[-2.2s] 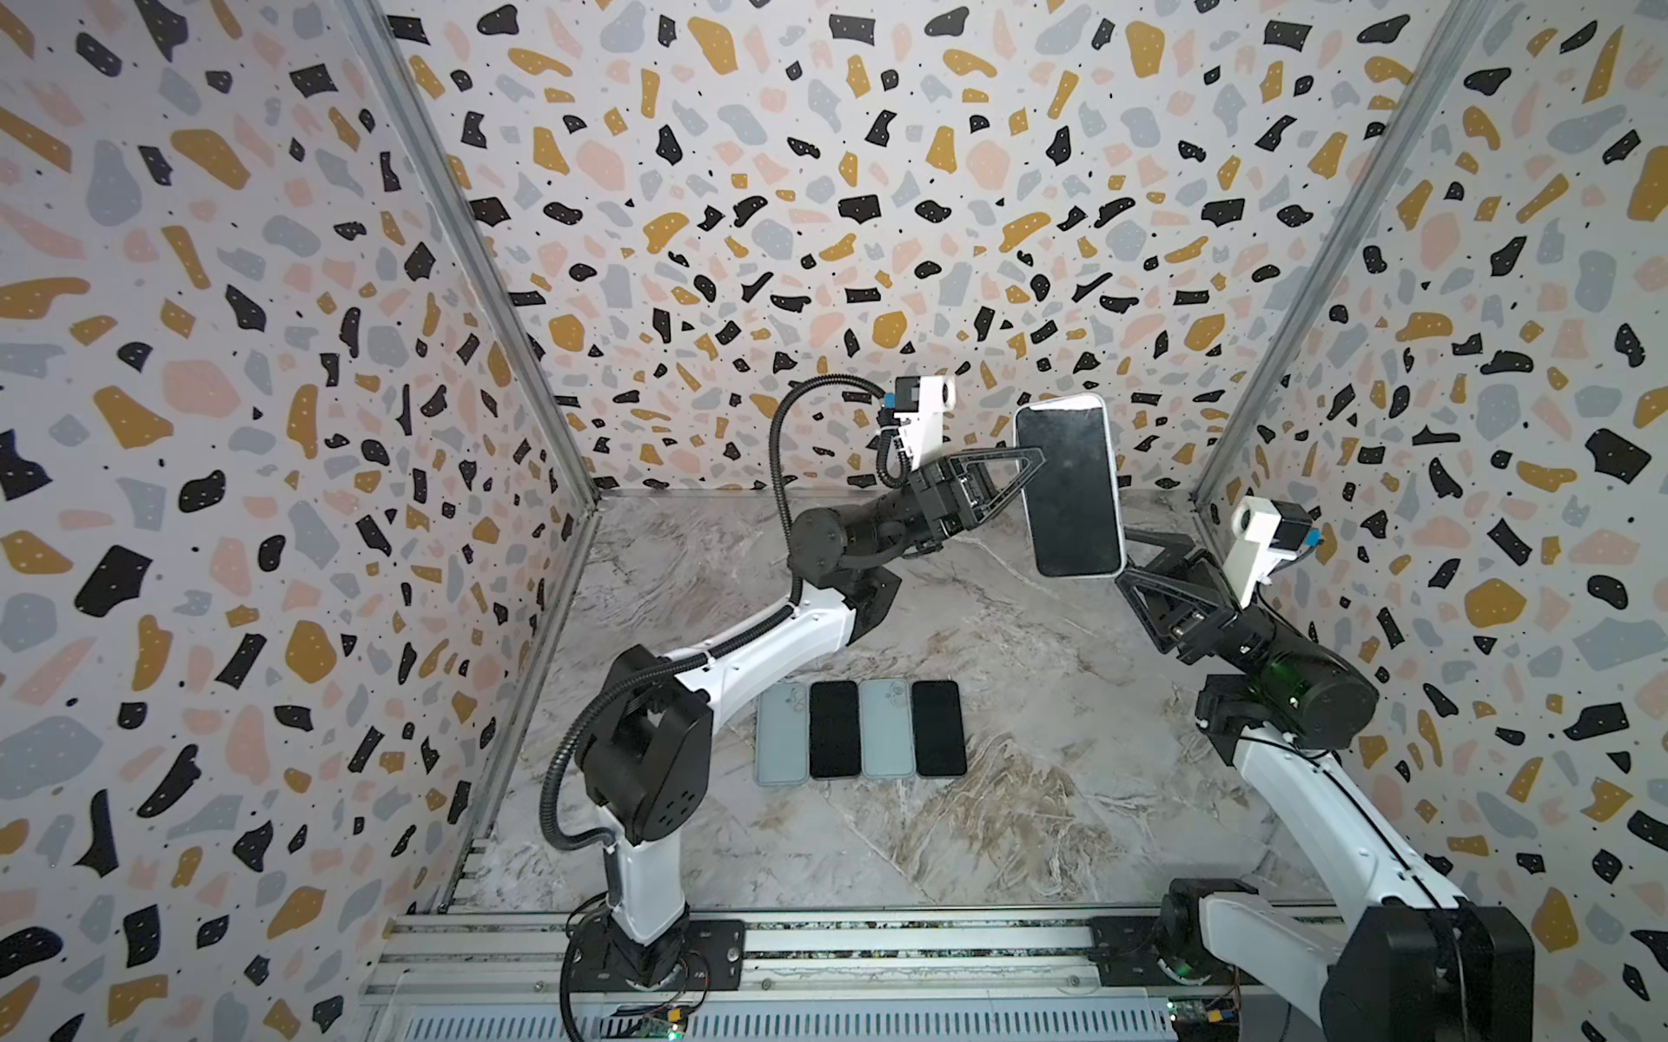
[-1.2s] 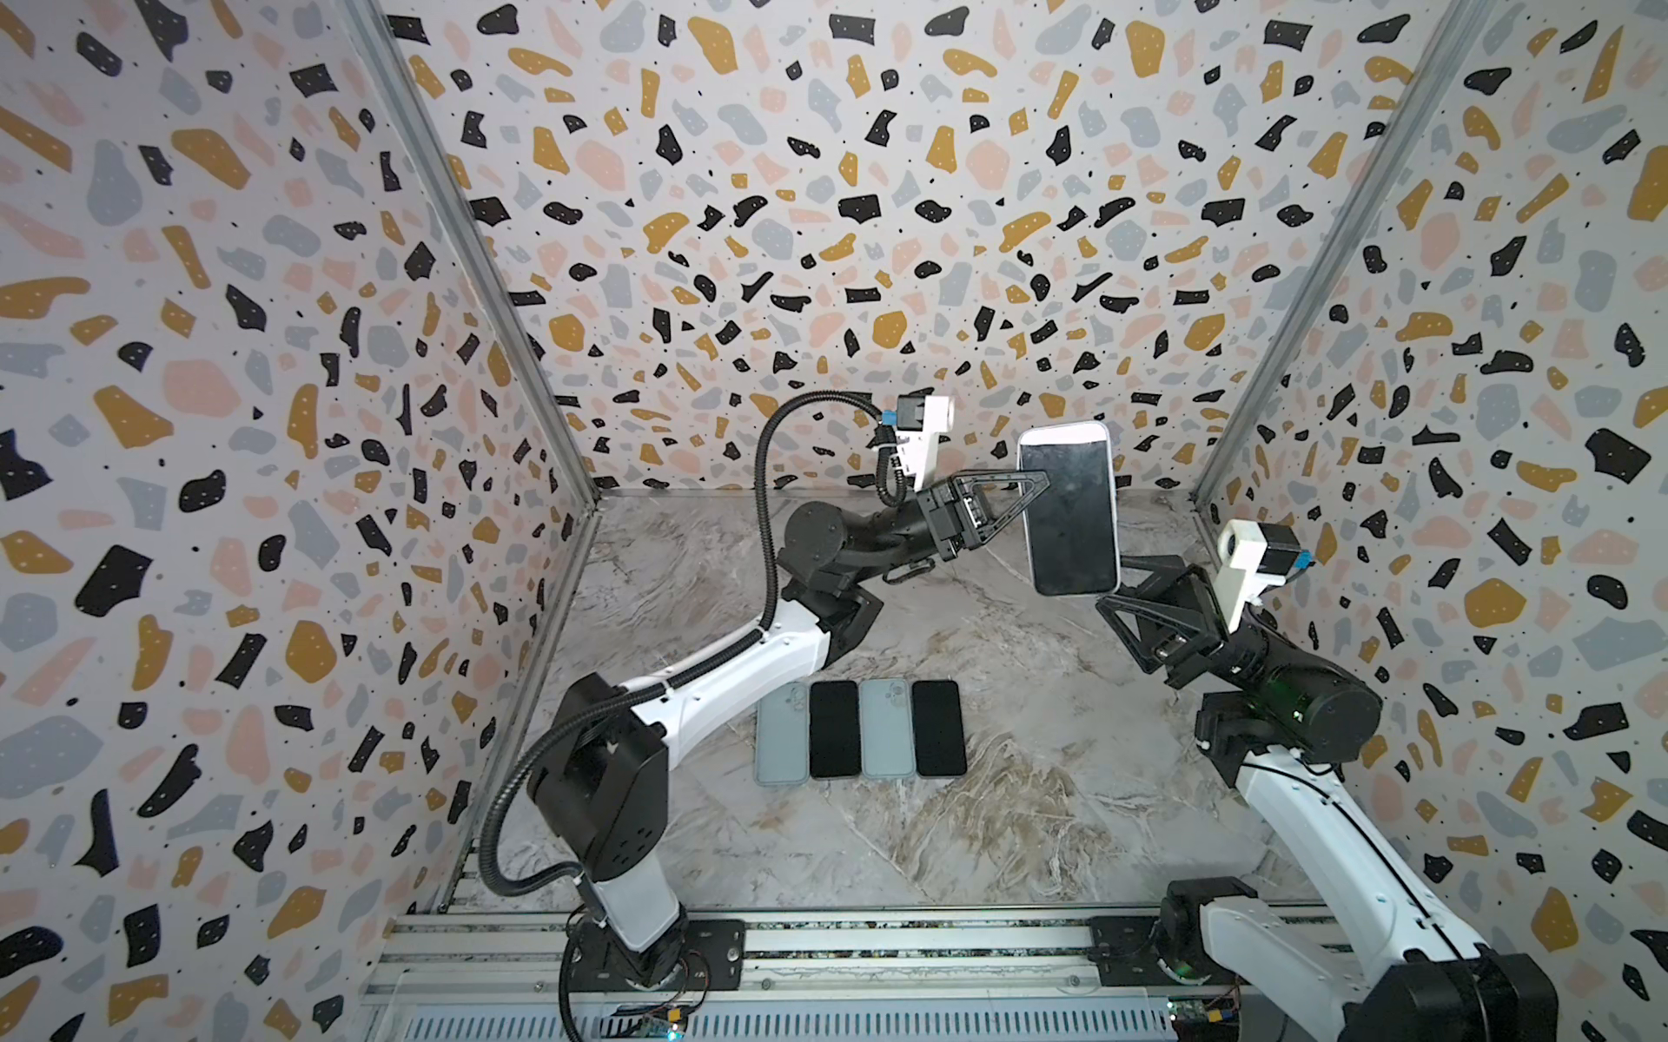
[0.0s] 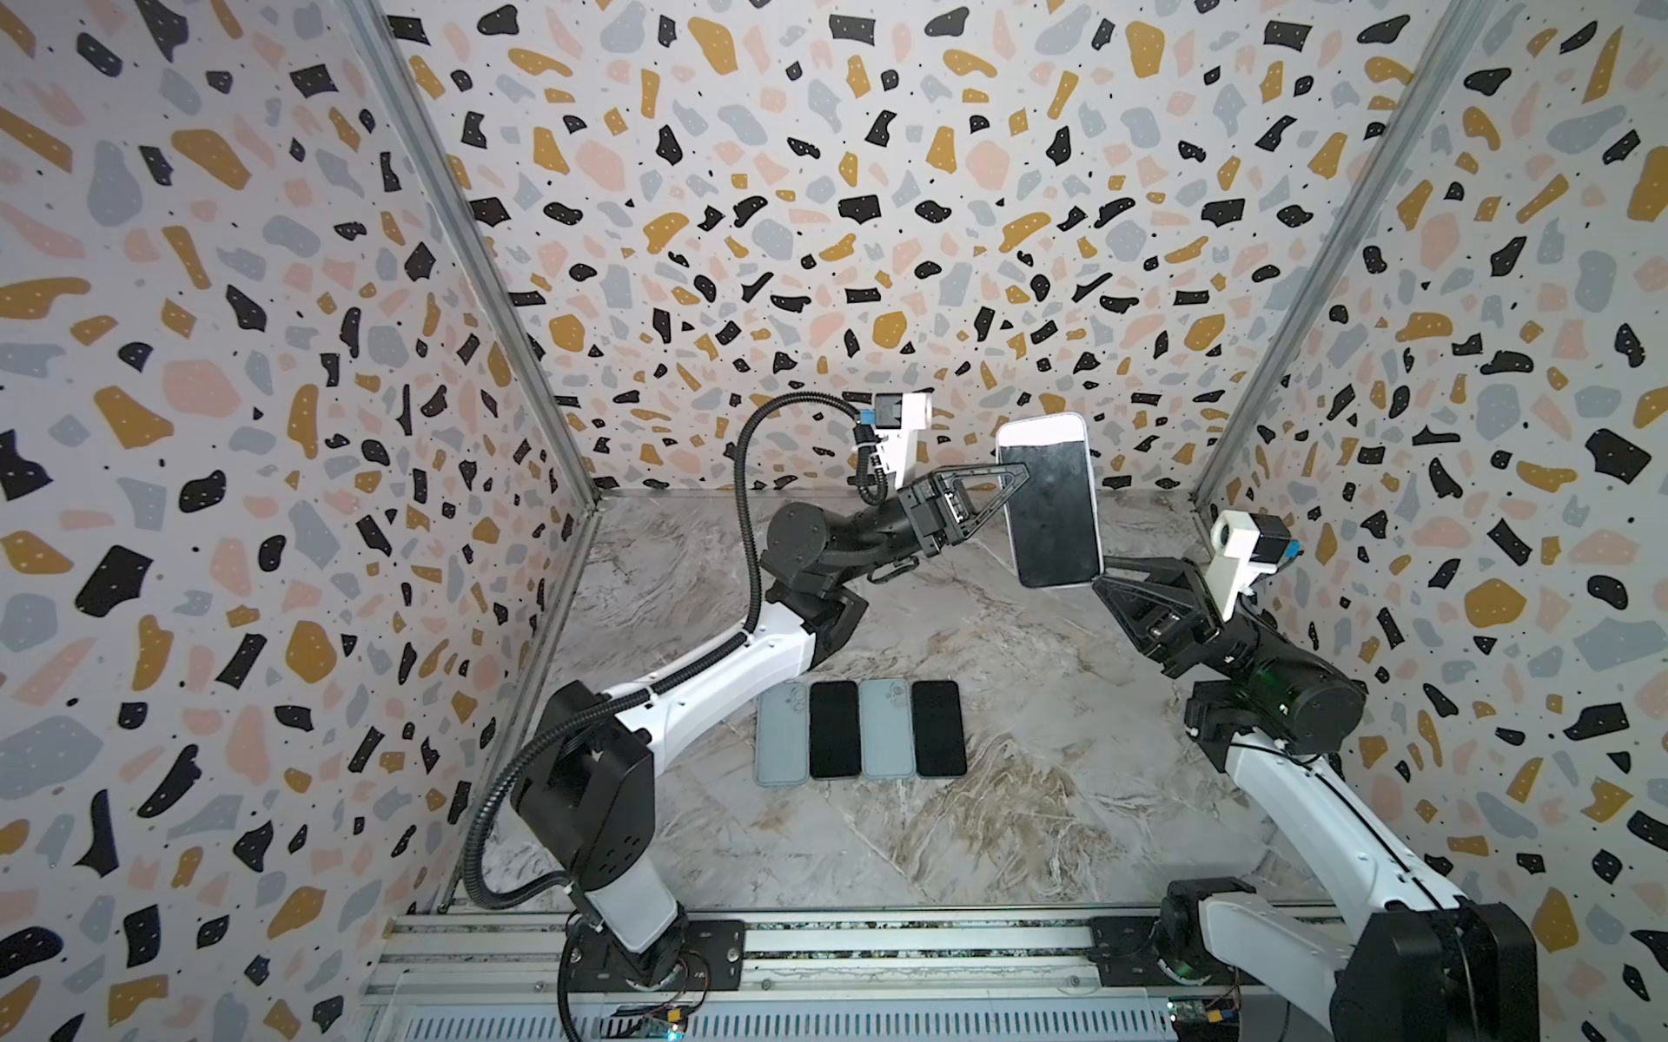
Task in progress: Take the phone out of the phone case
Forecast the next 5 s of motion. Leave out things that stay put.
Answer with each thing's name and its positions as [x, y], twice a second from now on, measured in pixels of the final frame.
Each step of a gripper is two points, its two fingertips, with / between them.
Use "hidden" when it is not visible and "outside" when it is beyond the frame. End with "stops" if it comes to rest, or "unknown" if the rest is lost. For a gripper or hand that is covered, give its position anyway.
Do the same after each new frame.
black phone: [1050, 500] [1042, 492] [1039, 491] [1036, 489] [1032, 487] [1032, 491] [1021, 483] [998, 464] [962, 461] [954, 466] [941, 471]
light blue phone case: [1050, 500] [1042, 492] [1039, 491] [1036, 489] [1032, 487] [1032, 491] [1021, 483] [998, 464] [962, 461] [954, 466] [941, 471]
robot's left gripper: [1027, 469]/[1026, 470] [1022, 466]/[1021, 467] [1016, 460]/[1015, 461] [1015, 460]/[1015, 461] [1015, 461]/[1015, 461] [1015, 465]/[1014, 465] [1011, 463]/[1009, 464] [976, 438]/[974, 439] [936, 434]/[934, 435] [932, 440]/[929, 441] [912, 436]/[913, 437]
robot's right gripper: [1098, 580]/[1093, 563] [1089, 568]/[1087, 562] [1080, 555]/[1078, 551] [1079, 554]/[1077, 549] [1079, 556]/[1077, 551] [1078, 557]/[1077, 552] [1078, 557]/[1076, 551] [1052, 536]/[1050, 529] [1018, 531]/[1015, 525] [1010, 532]/[1005, 524] [1059, 552]/[1046, 533]

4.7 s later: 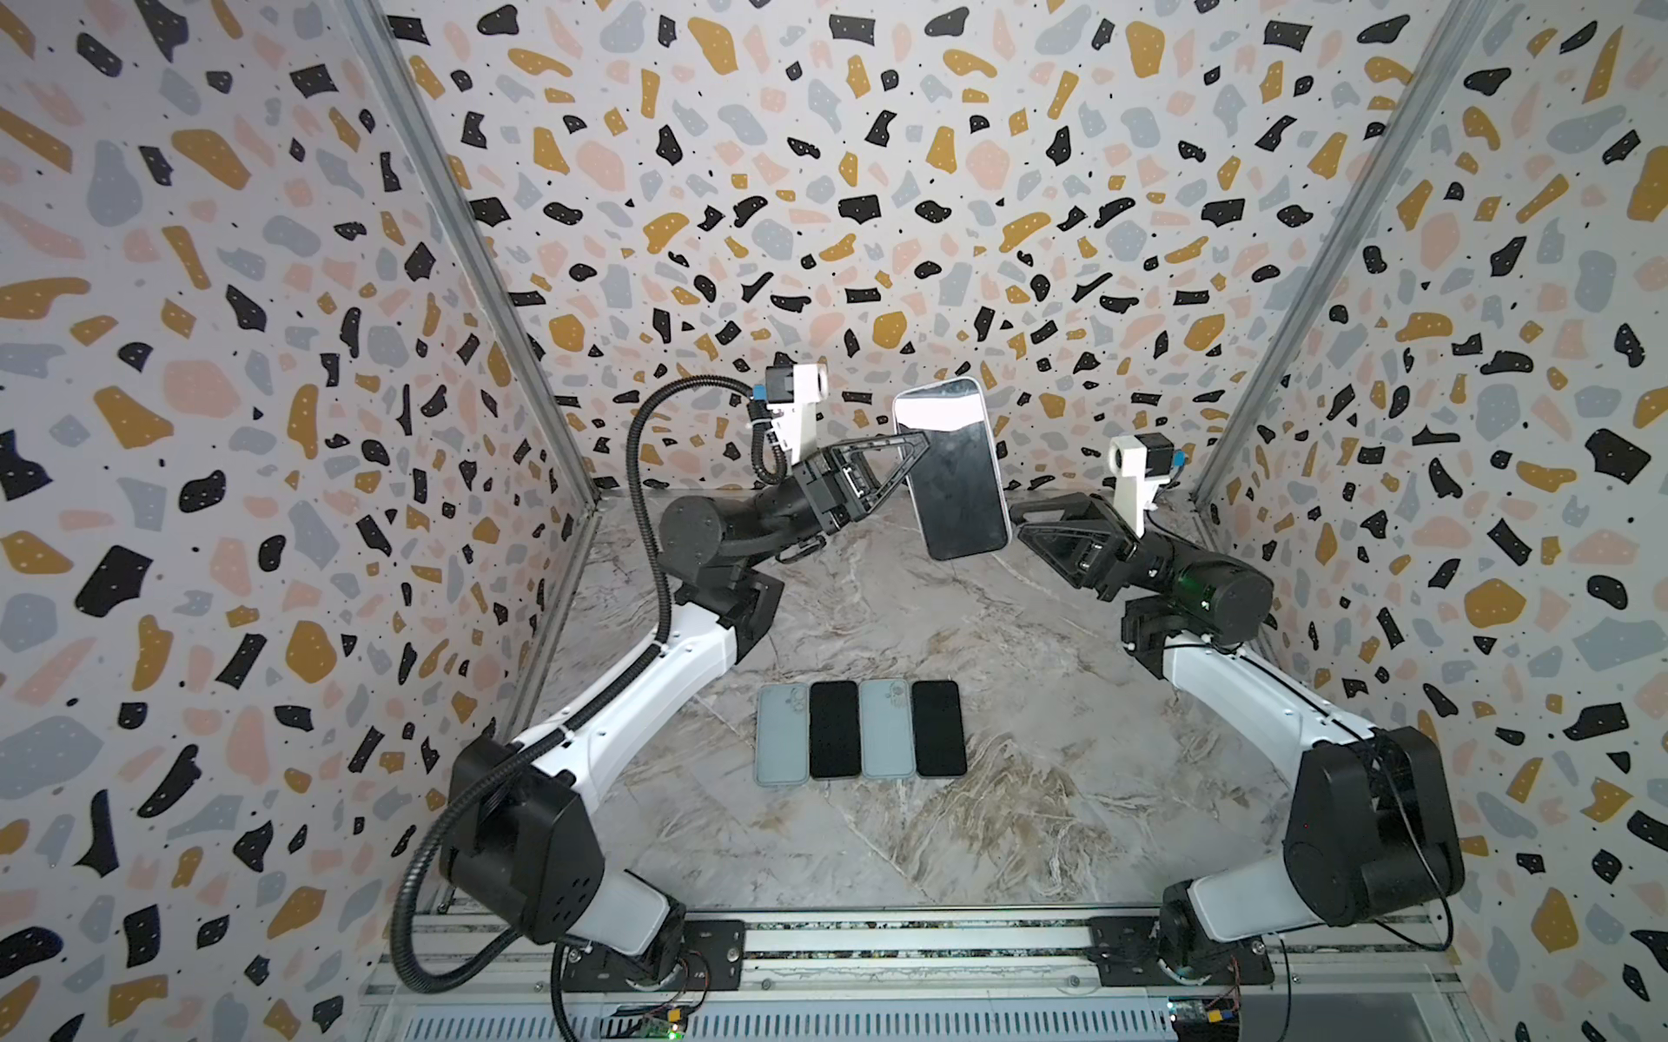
black phone: [951, 469] [936, 472] [936, 482] [946, 498] stops
light blue phone case: [951, 469] [936, 472] [936, 482] [946, 498] stops
robot's left gripper: [929, 441]/[927, 441] [914, 445]/[915, 445] [916, 456]/[918, 456] [926, 469]/[928, 469] [929, 471]/[930, 471] [928, 473]/[930, 474] [928, 474]/[930, 474] [932, 480]/[933, 480] stops
robot's right gripper: [1022, 529]/[1012, 511] [1060, 573]/[1042, 545] [1010, 597]/[985, 579] [991, 586]/[963, 578] [985, 587]/[956, 581] [989, 588]/[959, 580] [987, 578]/[958, 572] stops

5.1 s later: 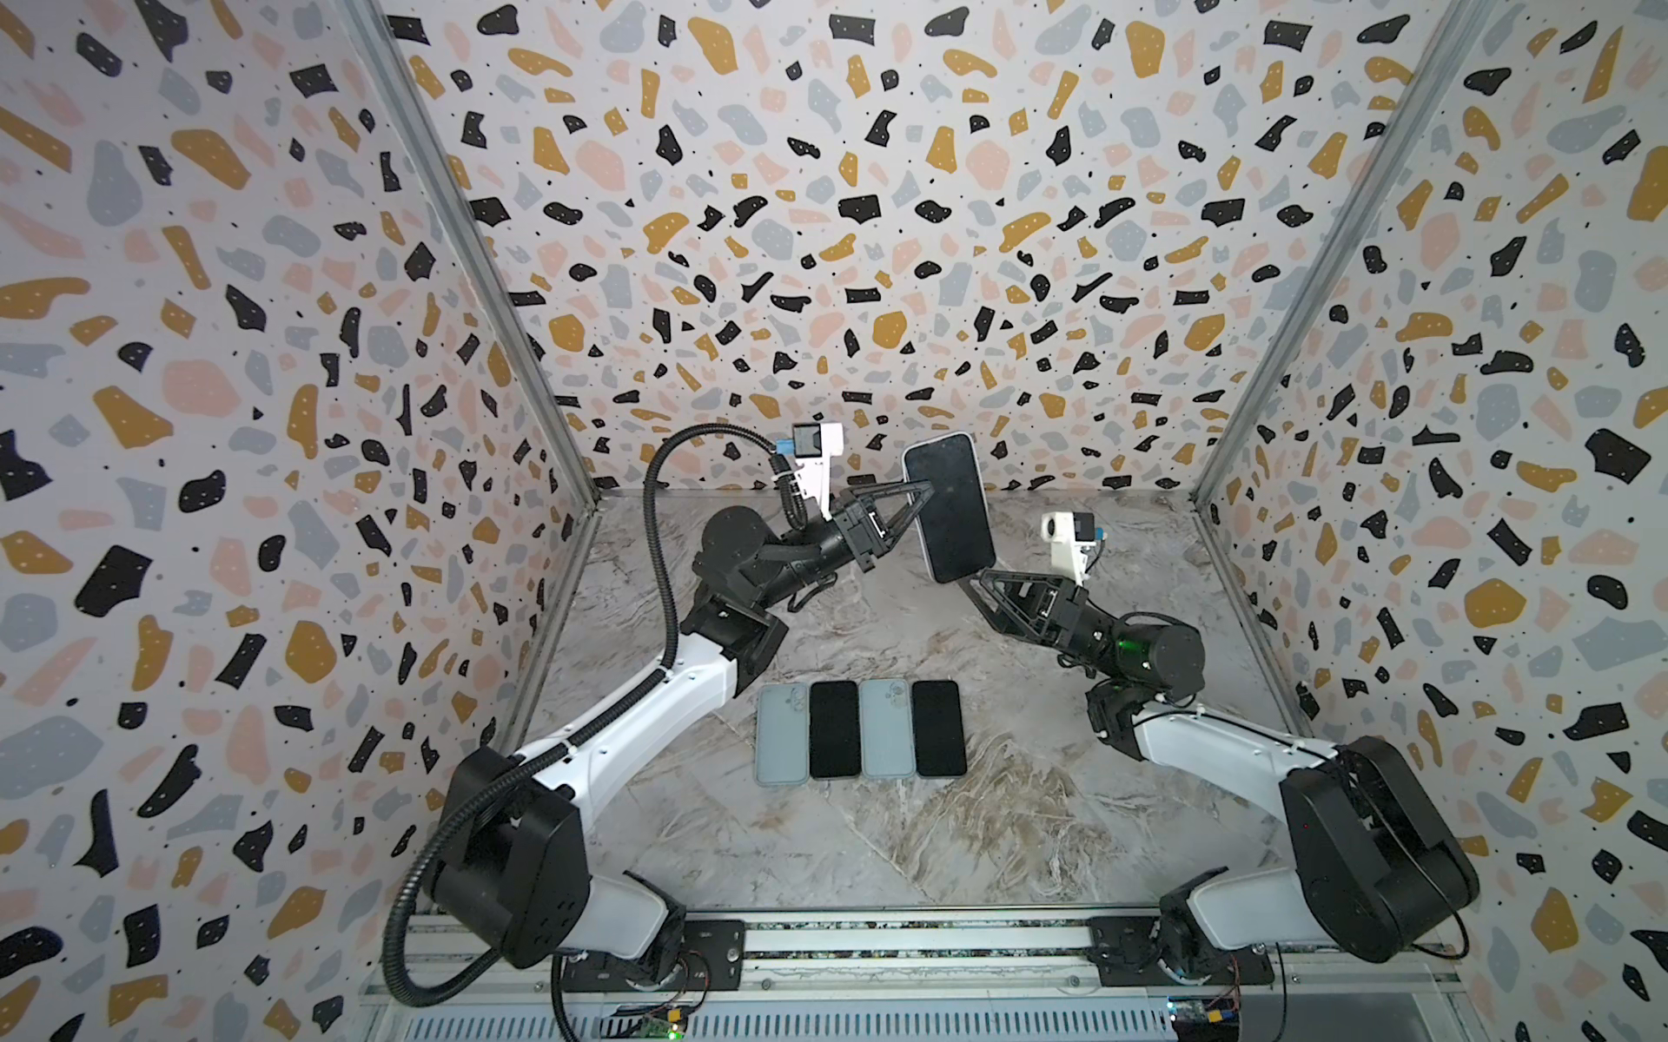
robot's right gripper: [985, 573]/[962, 573] [984, 568]/[965, 568] [982, 568]/[971, 568] [989, 574]/[976, 575] [1008, 577]/[992, 578] [1020, 582]/[1003, 581] [1028, 585]/[1011, 583] [1021, 578]/[1005, 576] [1008, 570]/[998, 569] stops

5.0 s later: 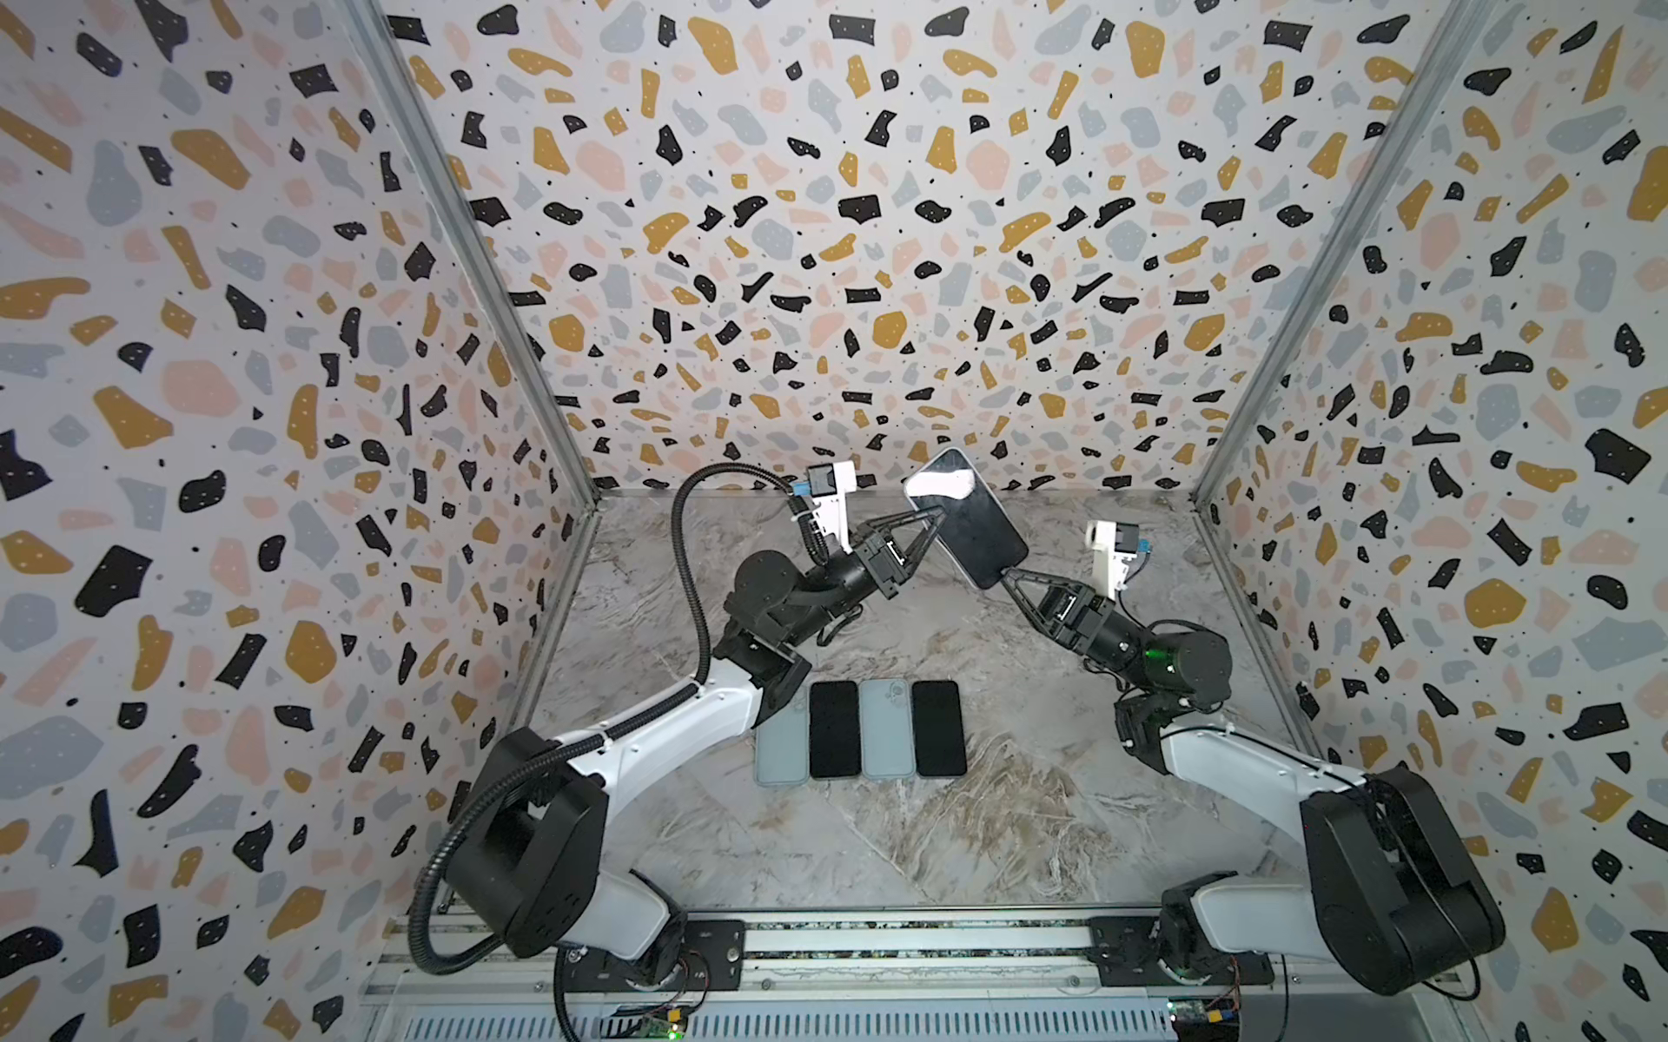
black phone: [967, 518] [972, 526] [974, 526] [976, 524] [980, 527] [988, 535] [1012, 562] [1018, 573] [1036, 565] stops
light blue phone case: [967, 518] [972, 526] [974, 526] [976, 524] [980, 527] [988, 535] [1010, 562] [1018, 573] [1036, 565] stops
robot's left gripper: [946, 518]/[948, 519] [952, 532]/[954, 533] [955, 533]/[957, 534] [955, 530]/[957, 531] [961, 532]/[964, 533] [976, 548]/[978, 548] [987, 561]/[990, 561] [986, 574]/[988, 574] [970, 606]/[980, 606] [997, 629]/[1008, 644] [1016, 618]/[1029, 635]
robot's right gripper: [1007, 574]/[1001, 571] [1021, 572]/[1012, 573] [1017, 572]/[1013, 573] [1011, 571]/[1010, 572] [1008, 572]/[1005, 573] [1002, 578]/[998, 579] [1005, 580]/[1000, 581] [1012, 591]/[1010, 592] [1034, 579]/[1031, 579] stops

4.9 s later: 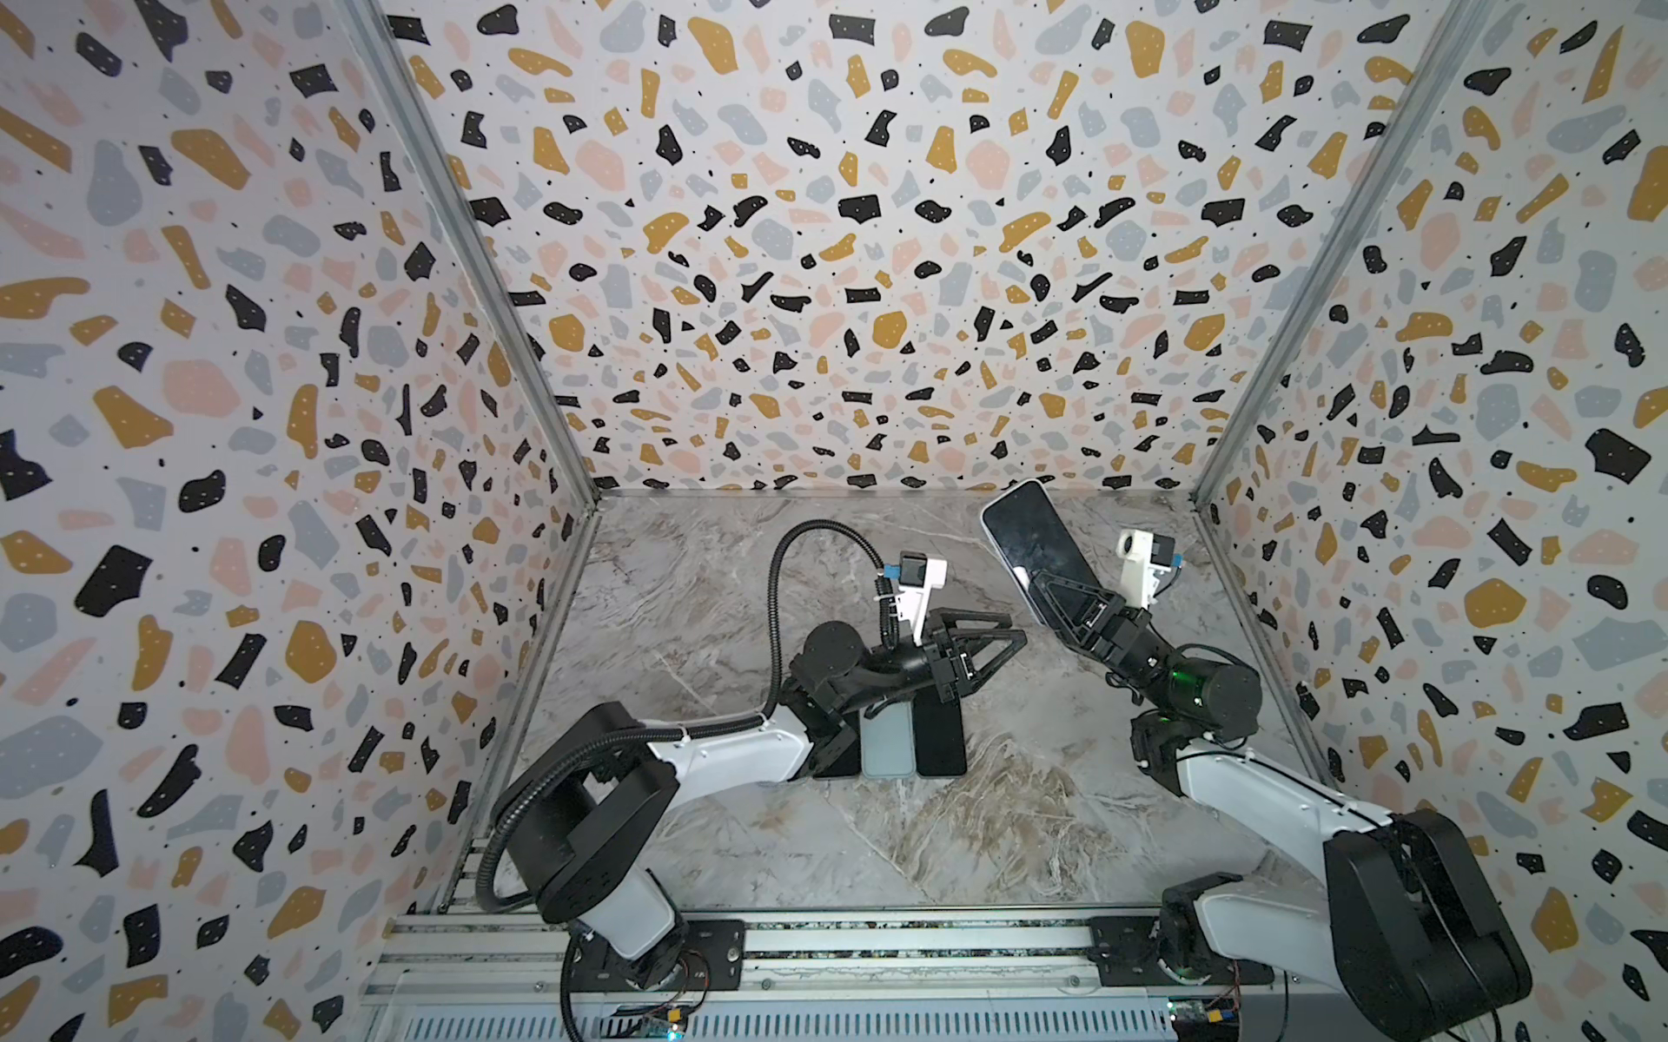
black phone: [1045, 560] [1039, 560] [1036, 563] [1040, 565] [1058, 573] [1102, 586] [1100, 625] [1105, 652] [1105, 661] stops
light blue phone case: [1042, 560] [1039, 560] [1032, 562] [1028, 560] [1015, 565] [988, 623] [993, 690] [991, 707] stops
robot's left gripper: [1011, 621]/[1024, 639] [1025, 613]/[1039, 629] [1025, 608]/[1036, 616] [1023, 612]/[1029, 616] [1019, 613]/[1023, 615] [989, 686]/[994, 687] [993, 751]/[998, 751] [987, 760]/[1003, 758] [971, 749]/[1008, 746] [964, 692]/[977, 693] [942, 687]/[944, 688]
robot's right gripper: [1037, 576]/[1034, 575] [1033, 575]/[1030, 575] [1029, 579]/[1025, 578] [1030, 580]/[1027, 579] [1037, 584]/[1034, 584] [1090, 598]/[1089, 599] [1087, 635]/[1087, 637] [1091, 664]/[1092, 667] [1091, 672]/[1092, 674] stops

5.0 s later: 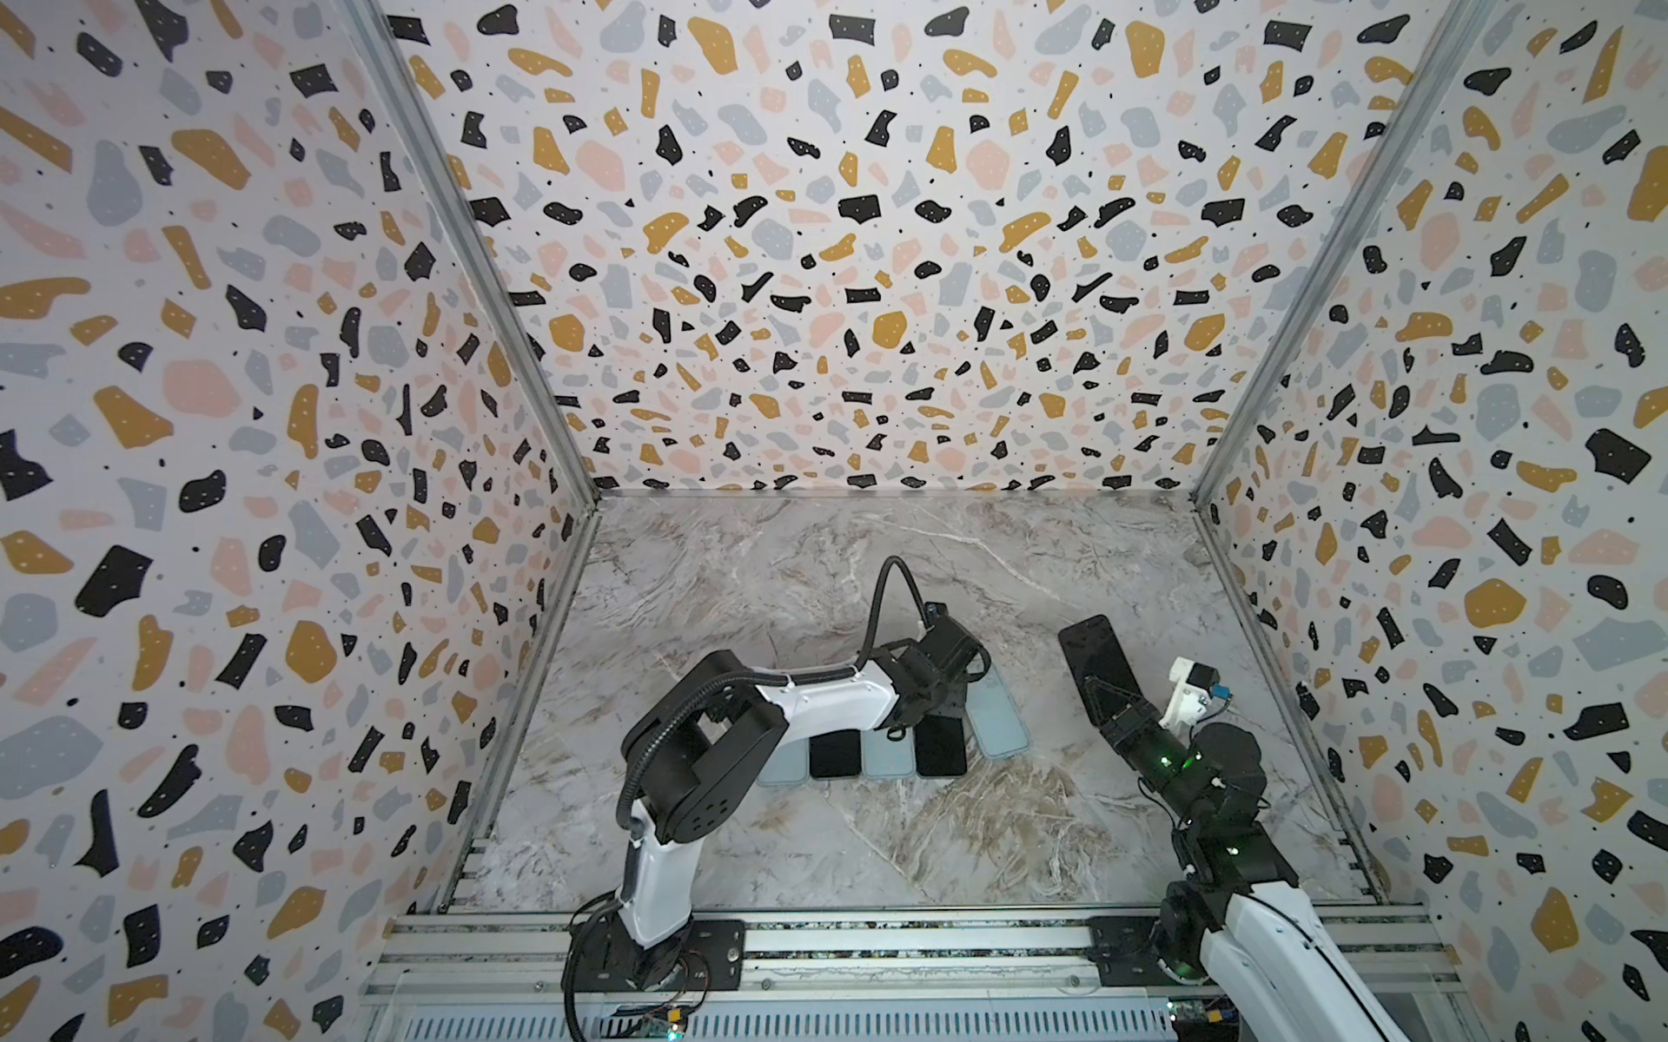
black phone: [1102, 672] [1100, 675] [1100, 677] [1095, 686] [1086, 700] [1070, 710] [1050, 711] [1037, 714] stops
robot's left gripper: [942, 687]/[944, 688] [955, 675]/[956, 675] [952, 676]/[954, 676] [953, 681]/[954, 681] [960, 681]/[961, 681] [940, 618]/[959, 619] [913, 599]/[951, 602] [890, 603]/[938, 605] [883, 608]/[936, 611] [847, 609]/[907, 610] [747, 625]/[820, 615]
robot's right gripper: [1089, 682]/[1090, 685] [1087, 685]/[1088, 687] [1086, 687]/[1088, 689] [1086, 690]/[1088, 692] [1076, 708]/[1079, 710] [1056, 724]/[1059, 726] [1039, 721]/[1042, 724] [1022, 725]/[1035, 734] [1021, 722]/[1043, 738] [1038, 710]/[1071, 734] [1060, 682]/[1108, 706]

